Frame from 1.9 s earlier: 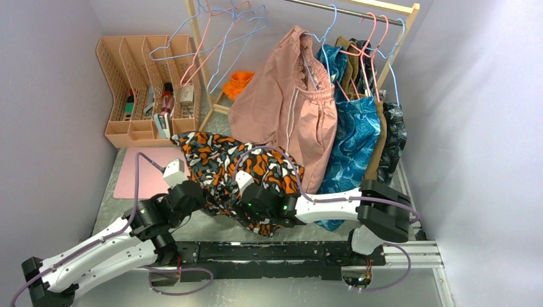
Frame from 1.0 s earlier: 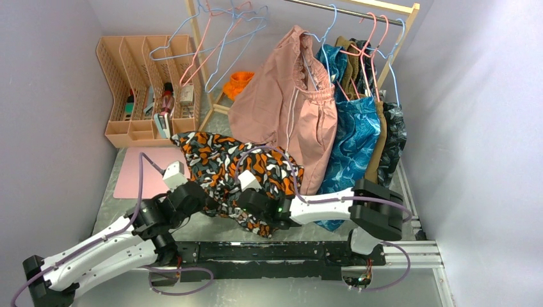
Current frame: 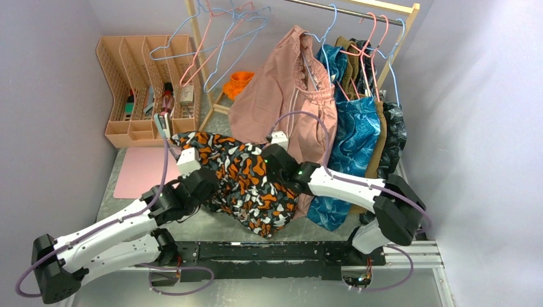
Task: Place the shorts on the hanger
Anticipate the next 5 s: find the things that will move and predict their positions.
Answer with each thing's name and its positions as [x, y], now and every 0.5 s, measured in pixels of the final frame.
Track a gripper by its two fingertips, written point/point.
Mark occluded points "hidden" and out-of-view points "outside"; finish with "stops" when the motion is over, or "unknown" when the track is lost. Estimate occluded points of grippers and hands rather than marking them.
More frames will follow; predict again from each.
orange camouflage shorts: [240, 178] [240, 178] [240, 178] [239, 174] [236, 167] [229, 145] [221, 183] [227, 172] [232, 177] [231, 182] [227, 183]
robot's left gripper: [209, 184]/[209, 184] [207, 185]/[208, 185] [208, 185]/[208, 184] [207, 183]/[208, 183] [197, 163]/[197, 163] [131, 97]/[131, 97] [172, 111]/[173, 111] [194, 126]/[195, 126] [191, 139]/[191, 139] [202, 177]/[202, 177] [191, 184]/[212, 174]
robot's right gripper: [268, 171]/[268, 171] [250, 220]/[258, 212] [263, 237]/[274, 226] [267, 231]/[279, 222] [262, 189]/[262, 189] [302, 102]/[302, 102] [264, 120]/[264, 120] [285, 116]/[285, 116] [288, 141]/[288, 141] [287, 170]/[287, 170] [269, 181]/[283, 175]

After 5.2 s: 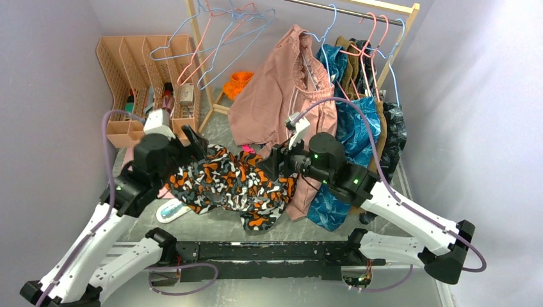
light blue wire hanger: [234, 41] [234, 41] [234, 41] [234, 41] [238, 41] [243, 42] [246, 42] [246, 42] [245, 45] stops
robot's left gripper: [181, 147]/[206, 141] [198, 78]/[224, 81] [197, 65]/[220, 69] [209, 74]/[224, 79] [220, 75]/[223, 76] [226, 76]/[226, 76] [225, 75]/[225, 75] [225, 74]/[225, 74] [225, 76]/[225, 76] [221, 77]/[233, 84] [220, 54]/[235, 64]
robot's right gripper: [256, 164]/[269, 155] [245, 200]/[255, 188] [258, 196]/[269, 185] [264, 191]/[275, 182] [266, 192]/[277, 183] stops

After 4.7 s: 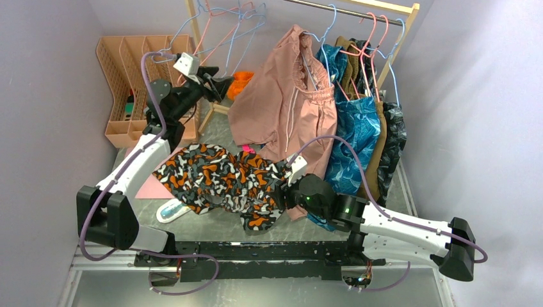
light blue wire hanger: [241, 43] [243, 46] [242, 45] [242, 45] [244, 45] [245, 45] [245, 40] [246, 37] [247, 35] [246, 40] [248, 65]
robot's left gripper: [220, 70]/[234, 79] [225, 52]/[239, 61] [236, 41]/[250, 49] [245, 44]/[253, 48] [245, 41]/[246, 41] [246, 42]/[246, 42] [244, 41]/[245, 41] [246, 40]/[247, 40] [246, 38]/[247, 38] [246, 37]/[246, 37] [235, 56]/[235, 57]

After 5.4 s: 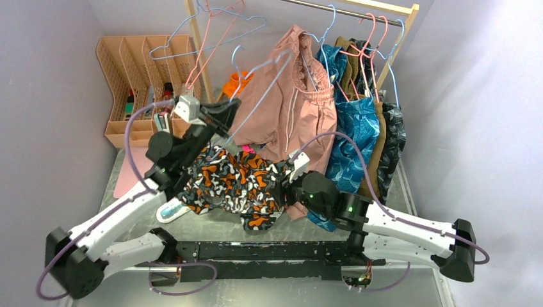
light blue wire hanger: [250, 92] [215, 134] [208, 141] [208, 144] [208, 144] [204, 144] [211, 144] [246, 156] [265, 187] [269, 194] [260, 192]
robot's left gripper: [238, 98]/[238, 99] [211, 132]/[211, 132] [211, 142]/[212, 142] [209, 140]/[209, 140] [210, 140]/[210, 140] [212, 142]/[212, 142] [203, 137]/[226, 150] [181, 134]/[207, 158] [239, 147]/[243, 181] [253, 162]/[250, 190] [253, 175]/[250, 193]
robot's right gripper: [268, 188]/[278, 180] [254, 167]/[267, 159] [222, 139]/[239, 139] [208, 128]/[226, 131] [202, 123]/[218, 126] [209, 125]/[212, 126] [213, 126]/[213, 126] [250, 137]/[250, 137] [270, 182]/[270, 182] [272, 191]/[272, 191] [266, 191]/[266, 191]

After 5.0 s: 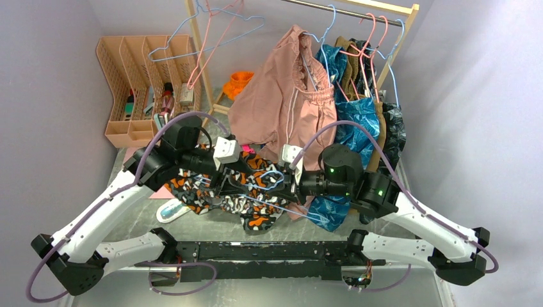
light blue wire hanger: [260, 193] [261, 190] [263, 188] [264, 191] [264, 192] [267, 187] [274, 182] [276, 182] [278, 182] [282, 187] [280, 191]
robot's left gripper: [253, 175]/[250, 193] [250, 189]/[250, 189] [252, 185]/[252, 185] [251, 186]/[251, 186] [250, 186]/[250, 187] [249, 167]/[248, 196] [210, 158]/[232, 169] [189, 192]/[214, 185] [187, 203]/[211, 197] [193, 204]/[207, 201] [204, 194]/[204, 194]
robot's right gripper: [266, 191]/[266, 191] [264, 190]/[264, 187] [264, 191]/[267, 180] [256, 184]/[257, 180] [258, 183]/[258, 182] [260, 180]/[260, 180] [274, 170]/[274, 170] [276, 172]/[276, 172] [279, 171]/[279, 171] [283, 175]/[283, 175] [280, 178]/[280, 178]

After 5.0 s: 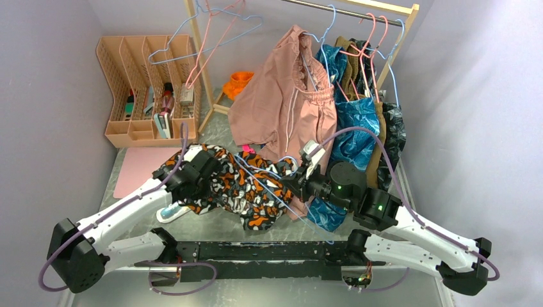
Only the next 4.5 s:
light blue wire hanger: [280, 191] [285, 202] [293, 212] [306, 195] [306, 194] [282, 191] [266, 184] [261, 181] [253, 178] [248, 177]
robot's left gripper: [204, 193]/[204, 193] [203, 171]/[204, 171] [199, 168]/[200, 168] [197, 153]/[197, 153] [213, 174]/[213, 173] [209, 154]/[210, 154] [206, 159]/[207, 159] [208, 157]/[209, 157] [215, 155]/[216, 155] [222, 154]/[223, 154]
robot's right gripper: [280, 179]/[280, 179] [272, 192]/[272, 192] [276, 196]/[276, 196] [292, 173]/[292, 173] [295, 173]/[295, 173] [270, 182]/[270, 182] [265, 178]/[265, 178] [259, 174]/[259, 174] [249, 166]/[249, 166] [237, 165]/[237, 165]

